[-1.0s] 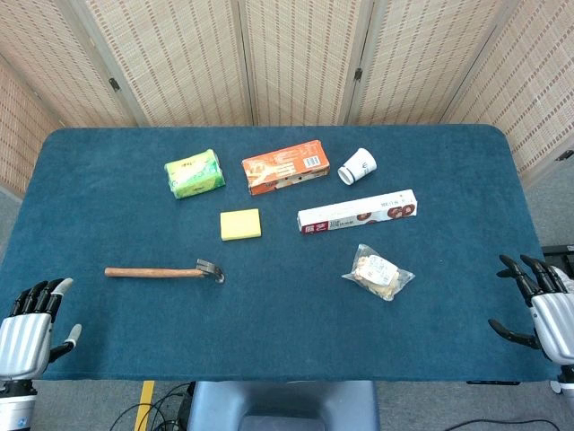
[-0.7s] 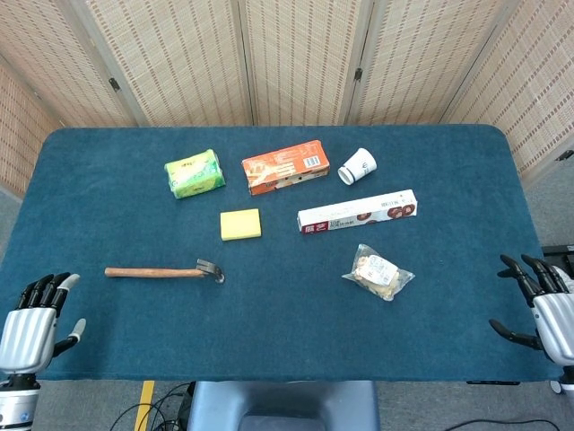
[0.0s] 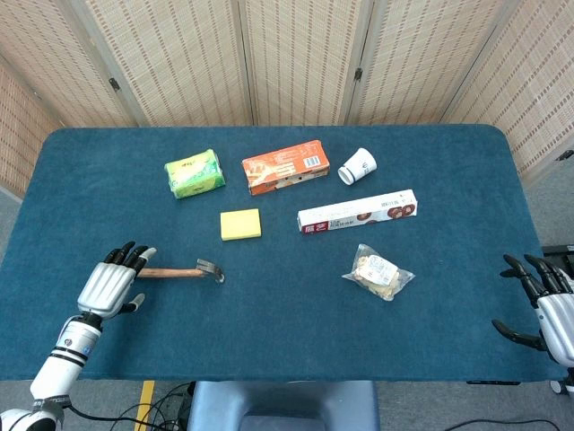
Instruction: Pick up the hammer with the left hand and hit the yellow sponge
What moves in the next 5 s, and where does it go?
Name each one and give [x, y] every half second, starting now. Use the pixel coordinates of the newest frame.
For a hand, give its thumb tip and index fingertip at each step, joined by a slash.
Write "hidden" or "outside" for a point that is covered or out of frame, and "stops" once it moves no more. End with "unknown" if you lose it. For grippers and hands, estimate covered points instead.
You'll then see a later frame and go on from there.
wooden-handled hammer: [167, 272] [167, 272] [167, 272] [167, 272] [165, 271] [164, 263] [169, 259] [180, 253] [174, 232] [177, 233] [177, 227]
left robot hand: [143, 295]/[154, 250] [176, 291]/[189, 256] [178, 285]/[186, 260] [179, 280]/[187, 262] [180, 277]/[187, 262] [182, 270]/[188, 255] [189, 264]/[194, 250] [199, 258]/[206, 244] [193, 234]/[198, 222] [196, 233]/[200, 222] [196, 227]/[199, 215]

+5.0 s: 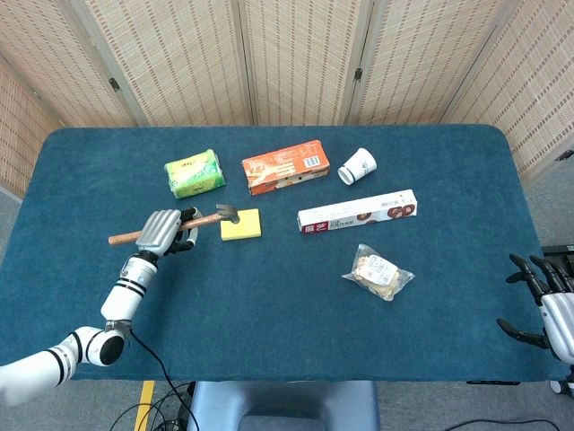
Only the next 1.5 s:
wooden-handled hammer: [177, 227] [181, 233] [169, 251] [155, 271]
left robot hand: [196, 227]/[199, 215] [201, 234]/[205, 223] [187, 255]/[193, 237] [172, 280]/[182, 253]

